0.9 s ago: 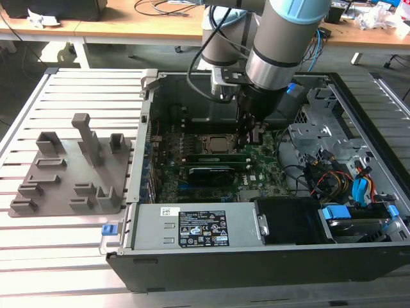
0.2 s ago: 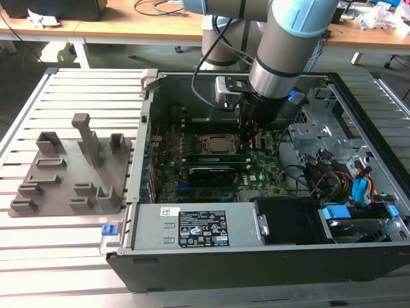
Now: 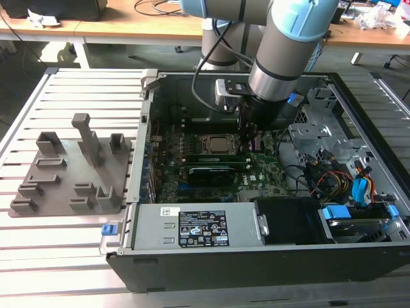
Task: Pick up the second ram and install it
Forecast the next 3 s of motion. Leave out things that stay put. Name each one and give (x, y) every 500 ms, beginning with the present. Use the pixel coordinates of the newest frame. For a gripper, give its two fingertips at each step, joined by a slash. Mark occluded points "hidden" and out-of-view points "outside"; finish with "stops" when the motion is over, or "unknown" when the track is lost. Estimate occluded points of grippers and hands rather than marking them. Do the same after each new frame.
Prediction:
gripper: (240, 157)/(240, 157) (239, 159)/(239, 159) (214, 158)/(214, 158) (201, 159)/(201, 159) (200, 161)/(200, 161) (203, 158)/(203, 159) (216, 157)/(216, 157)

